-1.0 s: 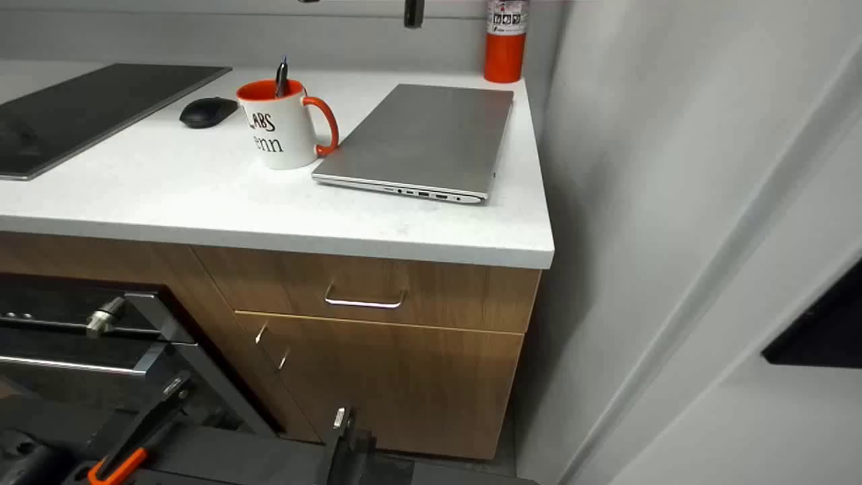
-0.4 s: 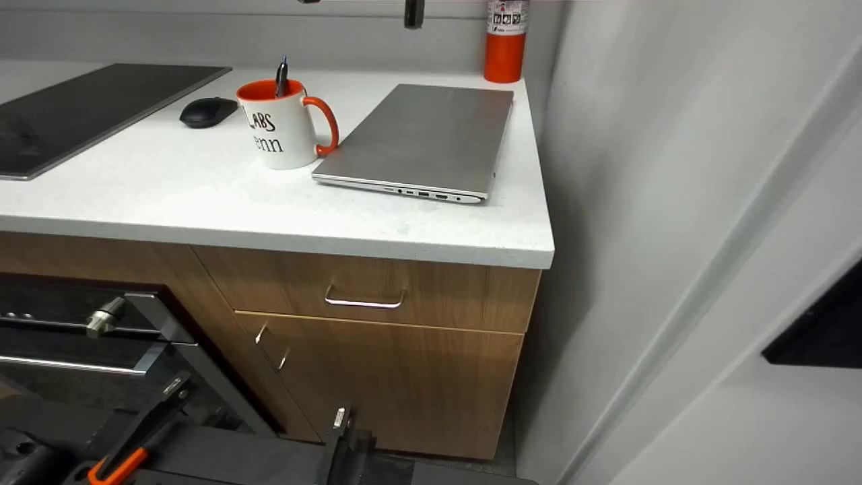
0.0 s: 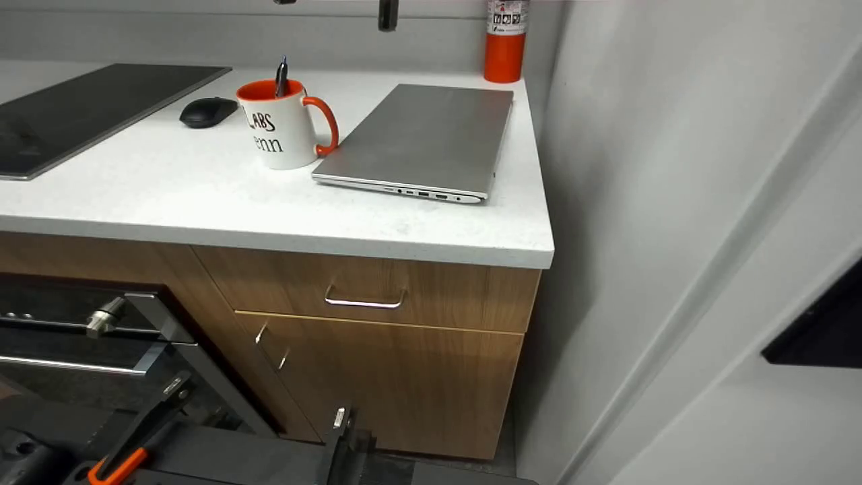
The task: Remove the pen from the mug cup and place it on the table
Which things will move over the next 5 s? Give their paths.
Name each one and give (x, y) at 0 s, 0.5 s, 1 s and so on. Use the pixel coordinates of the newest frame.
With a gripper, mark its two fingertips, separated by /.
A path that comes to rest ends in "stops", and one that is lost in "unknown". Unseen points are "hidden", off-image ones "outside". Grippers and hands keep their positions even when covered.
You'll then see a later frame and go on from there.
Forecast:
black pen: (280, 104) (280, 104) (280, 104) (280, 104) (280, 104) (280, 104) (280, 104) (280, 104) (280, 104) (278, 104) (266, 69)
gripper: (387, 27)/(291, 4) (300, 35)/(212, 16) (288, 39)/(200, 20) (298, 43)/(221, 33) (325, 42)/(263, 45) (323, 49)/(265, 53) (321, 56)/(263, 60) (305, 62)/(248, 63) (292, 74)/(259, 73) (285, 78)/(274, 78) (273, 38)/(262, 38)

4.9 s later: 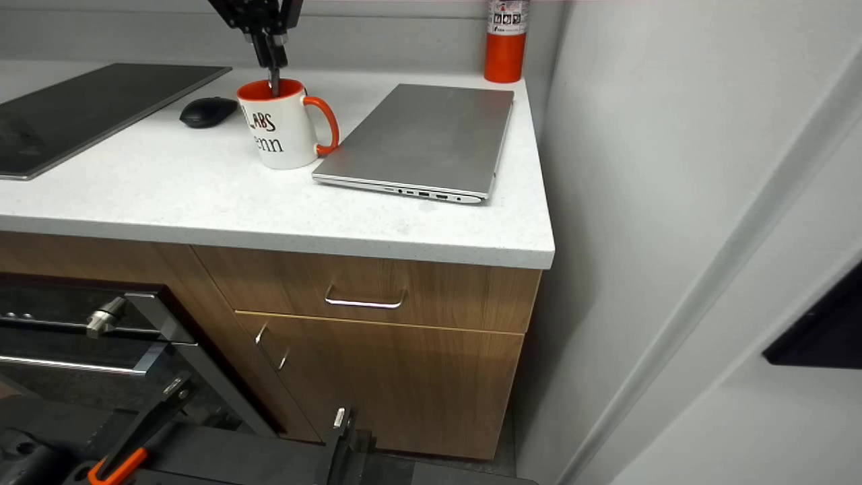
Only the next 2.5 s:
black pen: (275, 93) (239, 8) (170, 9) (182, 69) (208, 106) (218, 120)
gripper: (281, 63)/(270, 62) outside outside (192, 38)/(178, 34) (218, 84)/(205, 81) (235, 100)/(217, 95)

